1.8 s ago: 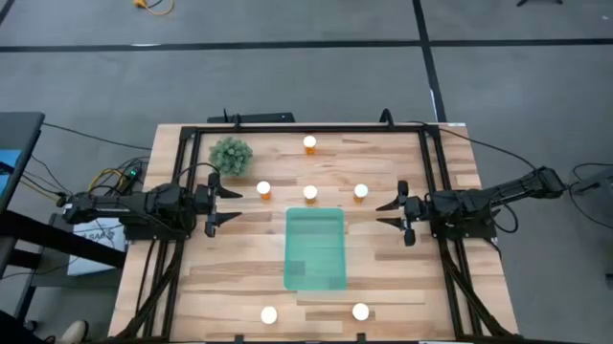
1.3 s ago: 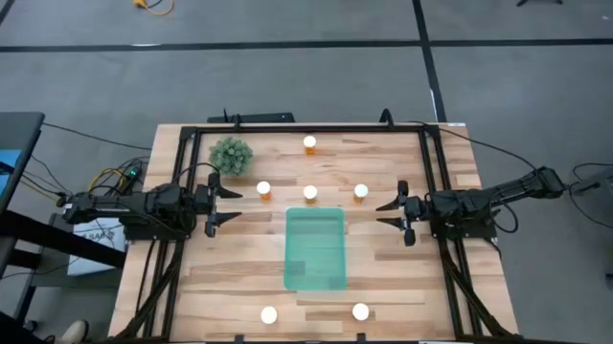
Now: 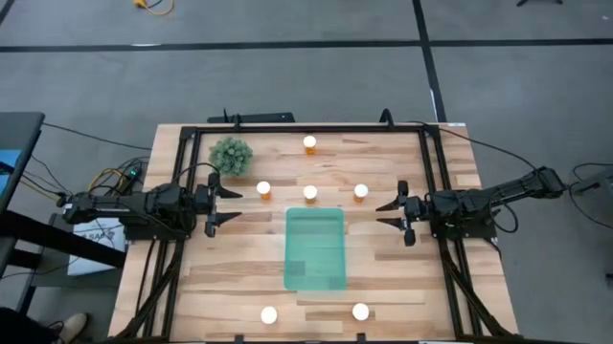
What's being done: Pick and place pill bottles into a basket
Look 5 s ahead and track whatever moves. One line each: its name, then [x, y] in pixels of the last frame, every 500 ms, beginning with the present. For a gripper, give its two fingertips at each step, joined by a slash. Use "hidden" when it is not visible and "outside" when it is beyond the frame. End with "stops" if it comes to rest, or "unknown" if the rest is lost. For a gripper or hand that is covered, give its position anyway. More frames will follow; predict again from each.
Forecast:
orange pill bottle with white cap: [360, 193] [360, 193] [360, 193] [360, 193] [360, 193] [360, 193] [357, 193] [354, 192] [353, 194] [353, 190] [344, 203]
robot's right gripper: [376, 219]/[375, 211] [376, 219]/[375, 211] [375, 211]/[376, 203] [376, 198]/[379, 191] [372, 203]/[380, 189] [366, 199]/[376, 186] [351, 201]/[360, 188] [346, 196]/[355, 184] [347, 197]/[352, 189] [345, 192]/[350, 183] [337, 208]/[340, 197]

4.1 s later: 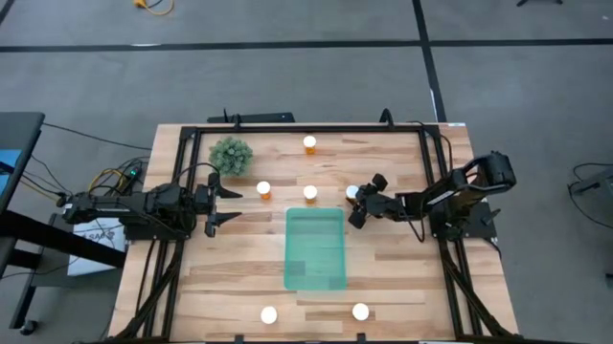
orange pill bottle with white cap: [352, 195] [353, 189] [341, 207] [331, 220] [325, 225] [318, 229] [313, 228] [308, 226] [308, 228] [304, 231] [297, 234]
robot's right gripper: [347, 198]/[352, 190] [345, 191]/[350, 182] [334, 214]/[337, 203] [325, 227]/[328, 216] [320, 234]/[322, 223] [313, 235]/[314, 223] [305, 235]/[305, 223] [304, 233]/[304, 220] [305, 236]/[304, 222] [303, 237]/[303, 225] [293, 241]/[292, 227]

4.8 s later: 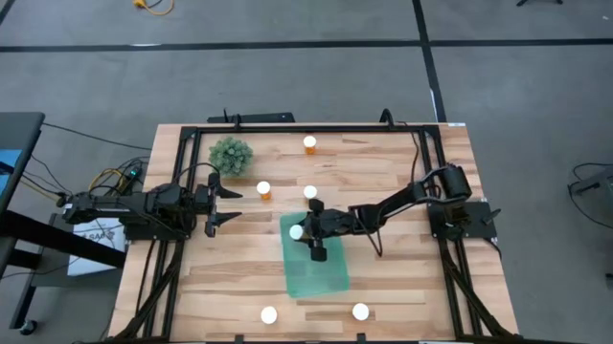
robot's right gripper: [295, 240]/[295, 227] [291, 239]/[291, 226] [292, 241]/[292, 225] [295, 230]/[295, 214] [323, 229]/[323, 212] [353, 256]/[351, 239] [378, 292]/[375, 274] [375, 311]/[371, 293] [368, 320]/[364, 302] [363, 318]/[359, 300] [359, 319]/[353, 302]

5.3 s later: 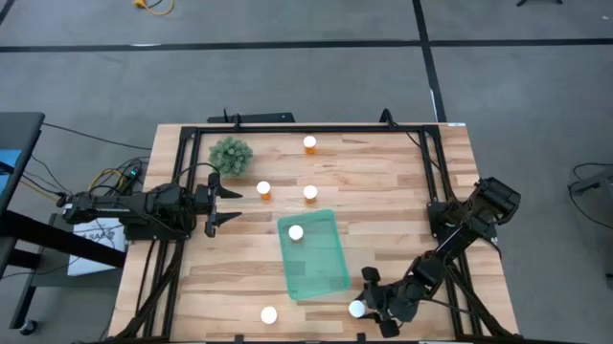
orange pill bottle with white cap: [356, 309] [345, 291] [334, 274] [321, 251] [310, 231] stops
robot's right gripper: [358, 317]/[354, 304] [351, 314]/[347, 301] [341, 295]/[336, 282] [319, 250]/[317, 237] [307, 237]/[307, 225] [306, 235]/[306, 223] [305, 236]/[306, 221] [308, 212]/[311, 196] [321, 157]/[328, 145] [336, 142]/[342, 132] [329, 151]/[332, 140]

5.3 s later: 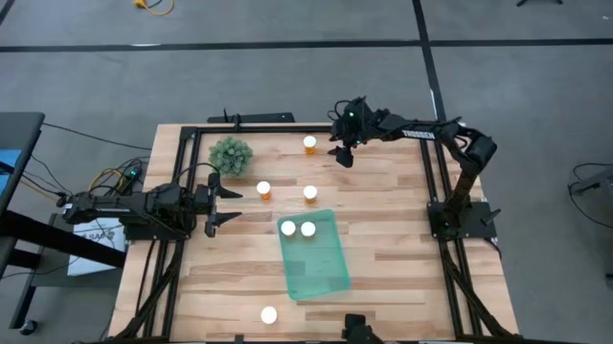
robot's right gripper: [327, 153]/[329, 142] [327, 149]/[328, 137] [320, 146]/[323, 134] [312, 153]/[313, 141] [310, 150]/[311, 138] [309, 149]/[310, 137] [308, 147]/[310, 135] [309, 154]/[309, 142] [307, 152]/[309, 140] [293, 137]/[295, 126] [293, 137]/[296, 127]

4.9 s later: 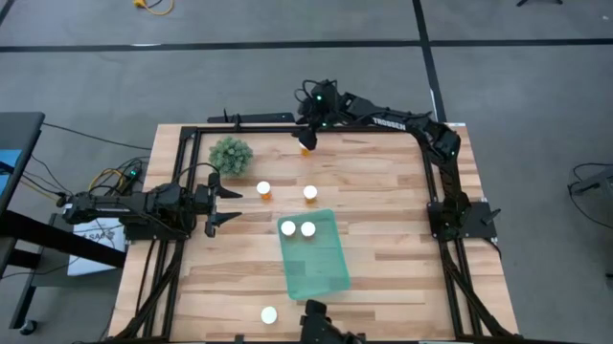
robot's right gripper: [292, 135]/[296, 125] [298, 141]/[302, 131] [322, 139]/[327, 130] [319, 152]/[324, 141] [316, 150]/[321, 140] [314, 146]/[319, 136] [309, 148]/[314, 138] [309, 147]/[313, 137] [311, 145]/[313, 133] [309, 141]/[313, 130] [302, 147]/[305, 135]

